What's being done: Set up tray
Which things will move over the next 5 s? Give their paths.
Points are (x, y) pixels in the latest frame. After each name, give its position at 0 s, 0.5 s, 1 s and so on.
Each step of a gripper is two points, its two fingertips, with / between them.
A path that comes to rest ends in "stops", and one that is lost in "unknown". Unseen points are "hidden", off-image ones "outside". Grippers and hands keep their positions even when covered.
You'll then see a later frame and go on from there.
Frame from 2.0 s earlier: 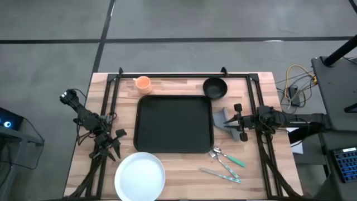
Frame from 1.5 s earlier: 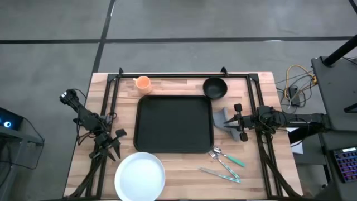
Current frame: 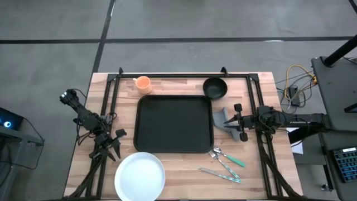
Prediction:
robot's left gripper: (119, 158)/(116, 161) (119, 158)/(116, 161) (119, 158)/(116, 161) (119, 158)/(116, 161) (119, 158)/(116, 161) (119, 158)/(116, 161) (119, 158)/(116, 161) (120, 157)/(117, 160) (120, 157)/(117, 160) (122, 155)/(119, 158) (124, 103)/(125, 106)

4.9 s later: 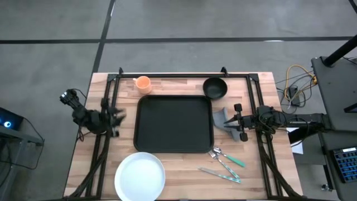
robot's left gripper: (126, 110)/(126, 114) (122, 98)/(123, 101) (139, 92)/(140, 94) (150, 93)/(151, 95) (146, 84)/(148, 86) (144, 83)/(145, 85) (143, 83)/(145, 85) (144, 86)/(146, 88) (145, 87)/(145, 87) (146, 83)/(146, 83) (151, 90)/(151, 90)

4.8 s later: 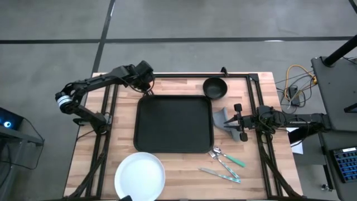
robot's left gripper: (148, 84)/(148, 84) (152, 97)/(152, 97) (149, 102)/(149, 102) (150, 101)/(150, 101) (149, 101)/(150, 102) (150, 99)/(150, 101) (152, 99)/(153, 100) (158, 118)/(158, 121) (155, 139)/(155, 141) (151, 148)/(151, 150) (152, 149)/(151, 151)

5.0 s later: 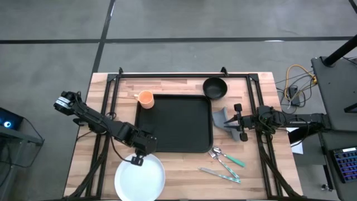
robot's left gripper: (152, 149)/(151, 151) (152, 152)/(151, 155) (146, 156)/(146, 158) (138, 156)/(137, 158) (135, 155)/(134, 157) (134, 154)/(134, 157) (133, 151)/(133, 154) (136, 154)/(136, 156) (135, 152)/(135, 154) (138, 154)/(138, 157) (137, 155)/(137, 156)

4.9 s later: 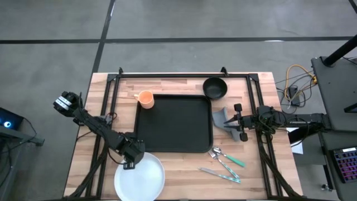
white plate: (139, 178) (137, 180) (146, 179) (158, 162) (160, 142) (160, 136) (161, 130) (160, 126) (159, 125) stops
robot's left gripper: (137, 155)/(137, 156) (139, 157)/(139, 157) (150, 153)/(150, 153) (154, 137)/(154, 137) (150, 121)/(150, 121) (148, 114)/(148, 114) (148, 108)/(148, 108) (145, 105)/(145, 105) (143, 106)/(143, 106) stops

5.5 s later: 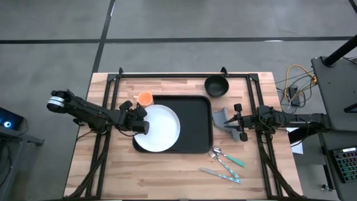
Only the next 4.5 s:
robot's left gripper: (142, 112)/(143, 112) (142, 114)/(142, 114) (142, 114)/(143, 115) (143, 115)/(145, 118) (150, 124)/(151, 127) (155, 130)/(156, 133) (154, 160)/(153, 163) (143, 176)/(140, 179) (129, 165)/(126, 168) (119, 163)/(116, 166)

